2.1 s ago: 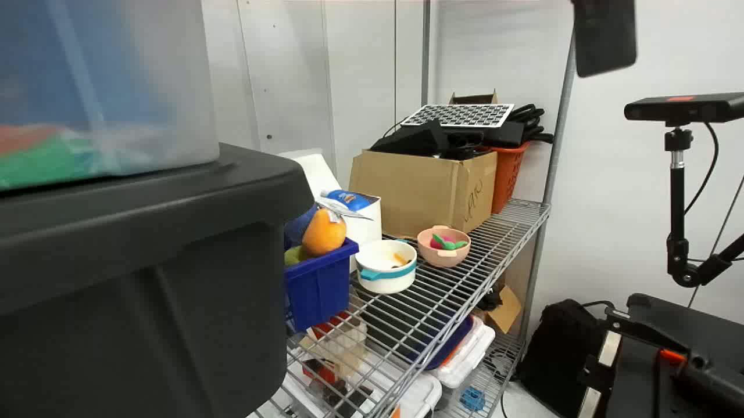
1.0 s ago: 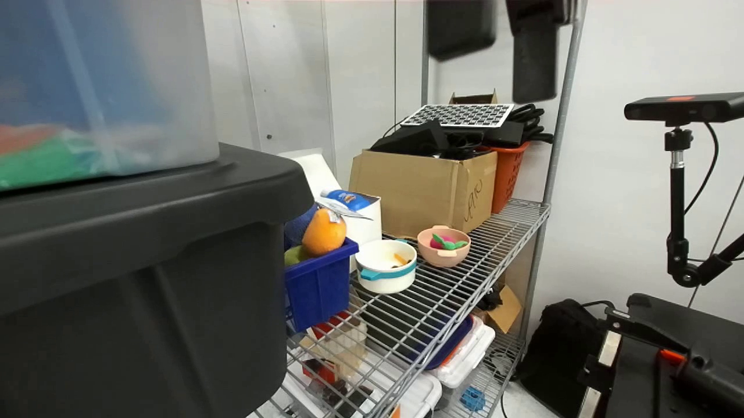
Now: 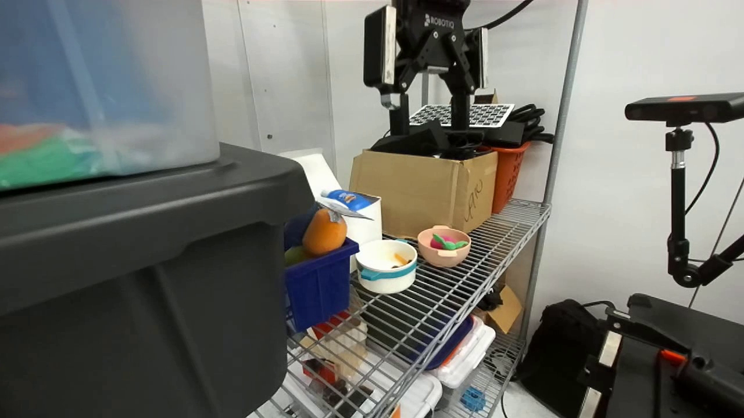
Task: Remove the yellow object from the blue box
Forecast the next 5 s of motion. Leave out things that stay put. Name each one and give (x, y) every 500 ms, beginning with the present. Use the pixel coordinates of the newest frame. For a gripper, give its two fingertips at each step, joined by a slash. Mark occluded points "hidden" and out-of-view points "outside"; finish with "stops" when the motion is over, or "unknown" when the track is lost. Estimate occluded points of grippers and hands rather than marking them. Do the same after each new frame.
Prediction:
bundle of yellow, orange and blue plush toys: (309, 236) (309, 236) (309, 236) (309, 236) (309, 236) (309, 236) (309, 238) (307, 238) (303, 228) (303, 189) (321, 154)
gripper: (458, 129)/(403, 135) (434, 149)/(383, 156) (399, 178)/(351, 186) (373, 191)/(325, 200) (361, 198)/(314, 208) (360, 208)/(315, 219) (351, 218)/(314, 228) (336, 218)/(323, 222) (329, 207)/(325, 208) (327, 168)/(323, 169) (346, 135)/(342, 135)

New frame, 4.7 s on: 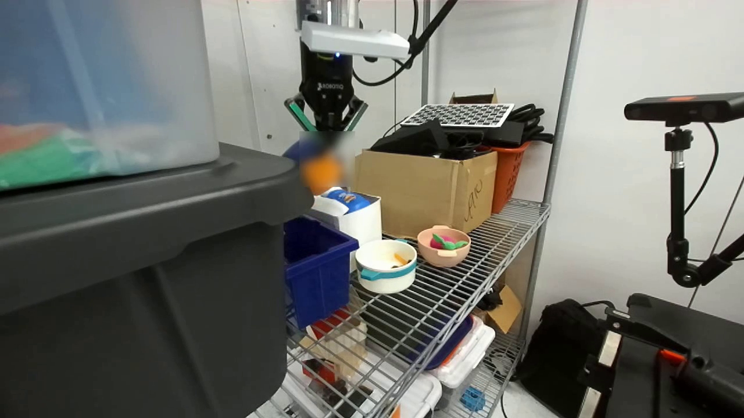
bundle of yellow, orange and blue plush toys: (307, 175) (329, 145) (369, 147) (392, 172) (416, 197) (432, 222) (417, 244) (403, 267) (395, 285) (408, 292) (420, 299)
gripper: (333, 158)/(329, 158) (356, 125)/(352, 125) (393, 128)/(390, 129) (408, 148)/(405, 149) (432, 167)/(429, 168) (455, 195)/(452, 196) (432, 224)/(428, 226) (415, 255)/(412, 257) (415, 250)/(406, 255) (420, 225)/(391, 240) (420, 198)/(381, 215)

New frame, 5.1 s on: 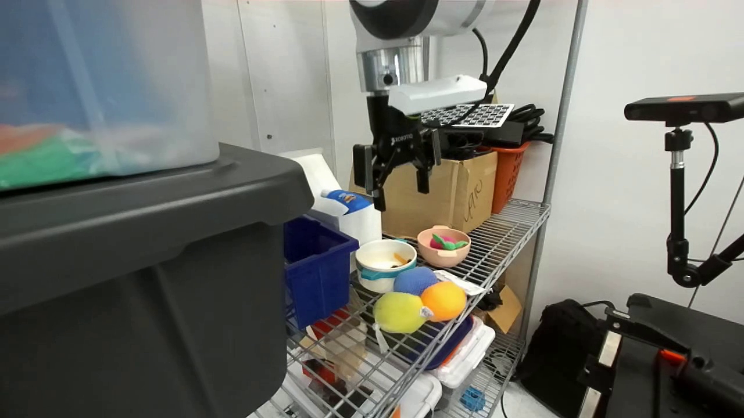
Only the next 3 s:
gripper: (423, 192)/(383, 208) (472, 163)/(430, 180) (545, 156)/(506, 177) (584, 131)/(548, 147) stops

